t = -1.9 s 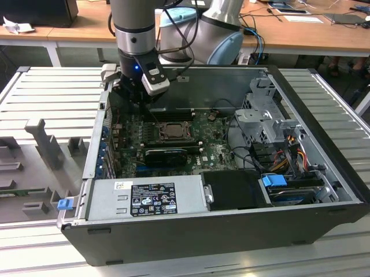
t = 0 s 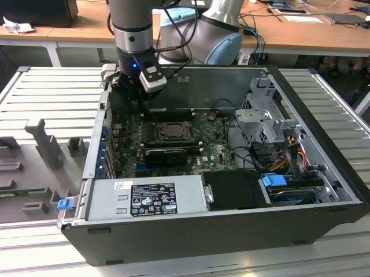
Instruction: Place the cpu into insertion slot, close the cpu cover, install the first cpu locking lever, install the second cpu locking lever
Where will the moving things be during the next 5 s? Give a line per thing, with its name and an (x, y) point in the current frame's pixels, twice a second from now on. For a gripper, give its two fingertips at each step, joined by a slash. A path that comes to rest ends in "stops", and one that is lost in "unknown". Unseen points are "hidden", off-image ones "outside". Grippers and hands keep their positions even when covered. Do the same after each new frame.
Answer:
first metal cpu locking lever: (152, 115) (152, 115) (153, 115) (154, 115) (156, 114) (159, 115) (164, 116) (168, 117) stops
gripper: (141, 112)/(141, 112) (142, 112)/(142, 112) (144, 112)/(144, 112) (146, 112)/(146, 112) (149, 112)/(149, 112) (152, 112)/(152, 112) (156, 112)/(156, 112) (162, 112)/(162, 112) (169, 111)/(169, 111) (170, 112)/(170, 112) (172, 112)/(172, 112)

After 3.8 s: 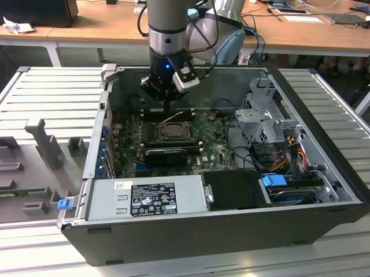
gripper: (167, 112)/(166, 112) (170, 111)/(170, 111) (171, 111)/(171, 111) (172, 115)/(172, 115) (173, 115)/(173, 115) (175, 116)/(175, 116) (178, 118)/(177, 118) (179, 119)/(179, 119) stops

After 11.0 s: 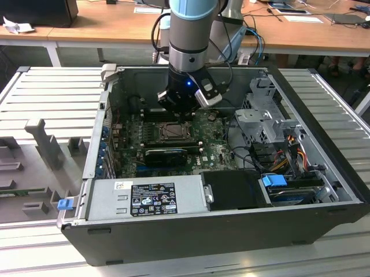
gripper: (181, 123)/(181, 123) (182, 118)/(181, 118) (182, 118)/(182, 118) (182, 119)/(182, 119) (182, 121)/(182, 121) (181, 121)/(181, 121) (182, 125)/(182, 125) (183, 131)/(182, 131) (179, 134)/(179, 134) (170, 136)/(169, 136) (166, 138)/(166, 138)

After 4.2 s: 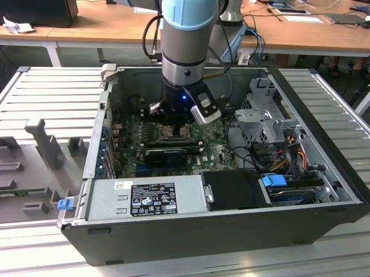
gripper: (176, 135)/(176, 135) (167, 137)/(167, 137) (166, 140)/(166, 140) (165, 141)/(165, 141) (163, 142)/(162, 142) (161, 142)/(160, 142) (160, 142)/(160, 142) (160, 143)/(160, 143) (160, 142)/(160, 142) stops

